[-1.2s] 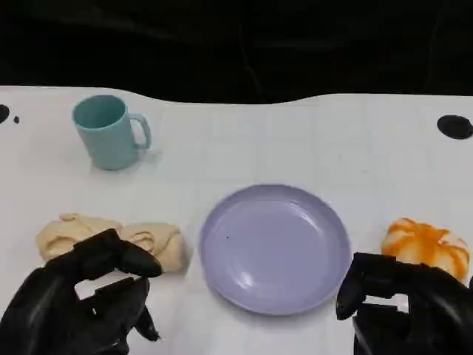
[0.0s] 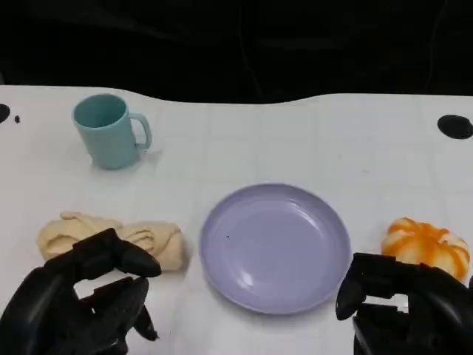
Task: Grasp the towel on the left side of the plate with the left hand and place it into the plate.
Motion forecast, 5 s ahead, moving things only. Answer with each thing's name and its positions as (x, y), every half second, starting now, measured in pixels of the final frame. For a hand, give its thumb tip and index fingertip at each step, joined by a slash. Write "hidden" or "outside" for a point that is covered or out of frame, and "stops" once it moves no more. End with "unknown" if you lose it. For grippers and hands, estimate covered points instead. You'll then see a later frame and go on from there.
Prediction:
rolled beige towel: (112, 244) (112, 244) (112, 244) (112, 244) (112, 244) (112, 244) (112, 244) (112, 245) (110, 246) (108, 247) (108, 253)
left black robot hand: (146, 280)/(160, 272) (145, 279)/(160, 272) (145, 279)/(160, 272) (144, 277)/(159, 270) (146, 271)/(151, 232) (144, 282)/(144, 216) (141, 297)/(137, 208) (140, 296)/(141, 199) (132, 276)/(148, 202) (119, 269)/(140, 217) (121, 269)/(143, 217)
right black robot hand: (356, 318)/(341, 318) (356, 318)/(341, 318) (356, 318)/(341, 318) (356, 317)/(341, 317) (356, 317)/(341, 317) (354, 318)/(338, 318) (351, 319)/(336, 318) (350, 320)/(334, 319) (350, 321)/(335, 320) (349, 322)/(334, 322) (347, 324)/(331, 324)

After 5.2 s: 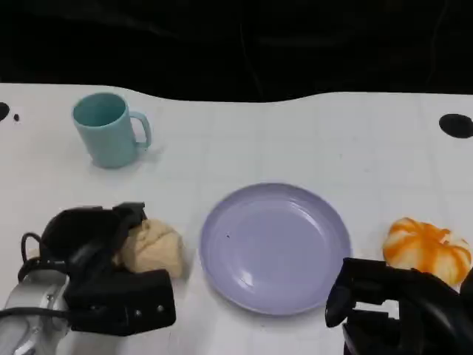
rolled beige towel: (108, 255) (161, 246) (214, 236) (268, 226) (275, 231) stops
left black robot hand: (122, 268)/(144, 217) (167, 259)/(195, 207) (212, 249)/(247, 196) (257, 240)/(298, 185) (268, 254)/(300, 177) (247, 252)/(279, 186) (218, 246)/(251, 200) (192, 245)/(225, 216) (179, 263)/(205, 243) (165, 281)/(184, 270) (157, 291)/(172, 287)
right black robot hand: (346, 325)/(330, 325) (347, 327)/(332, 326) (349, 328)/(334, 327) (350, 329)/(336, 328) (350, 328)/(336, 327) (350, 328)/(335, 327) (349, 329)/(334, 327) (350, 328)/(335, 326) (357, 321)/(343, 319) (364, 314)/(352, 313) (368, 310)/(357, 308)

